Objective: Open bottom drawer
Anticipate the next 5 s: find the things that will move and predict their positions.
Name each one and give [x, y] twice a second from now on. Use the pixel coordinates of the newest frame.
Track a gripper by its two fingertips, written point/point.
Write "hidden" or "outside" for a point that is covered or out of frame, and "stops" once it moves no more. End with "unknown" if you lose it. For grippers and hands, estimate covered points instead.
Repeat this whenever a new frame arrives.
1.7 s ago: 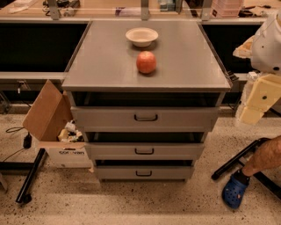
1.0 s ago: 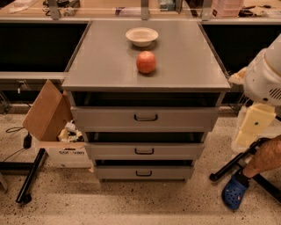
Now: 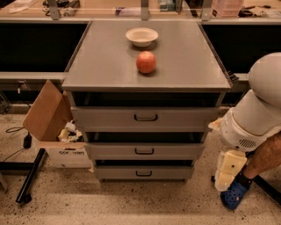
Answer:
white gripper with yellow fingers: [209, 126]/[220, 189] [202, 136]/[216, 196] [194, 147]/[212, 203] [186, 157]/[206, 209] [184, 160]/[203, 211] [183, 166]/[203, 213] [181, 171]/[200, 214] [177, 173]/[193, 214] [173, 172]/[187, 211] [172, 171]/[185, 208] [171, 168]/[182, 204]

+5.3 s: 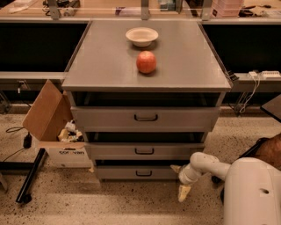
grey drawer with black handle: [144, 171] [144, 171] [144, 171] [144, 171] [144, 172] [144, 177] [144, 180] [144, 180] [144, 180] [144, 184] [145, 188]
white gripper with yellow fingers: [171, 166]/[180, 201] [168, 163]/[176, 198] [164, 163]/[172, 197] [161, 164]/[168, 196] [161, 166]/[165, 193] [162, 175]/[166, 194] [162, 176]/[169, 200] [162, 172]/[172, 206] [161, 181]/[173, 215] [162, 190]/[171, 215] [164, 198]/[169, 215]

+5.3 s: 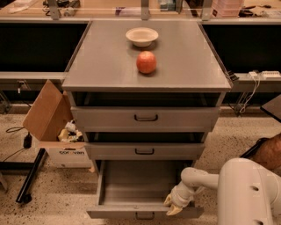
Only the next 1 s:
white gripper with yellow fingers: [165, 204]/[167, 214] [165, 203]/[171, 217] [166, 197]/[179, 223]

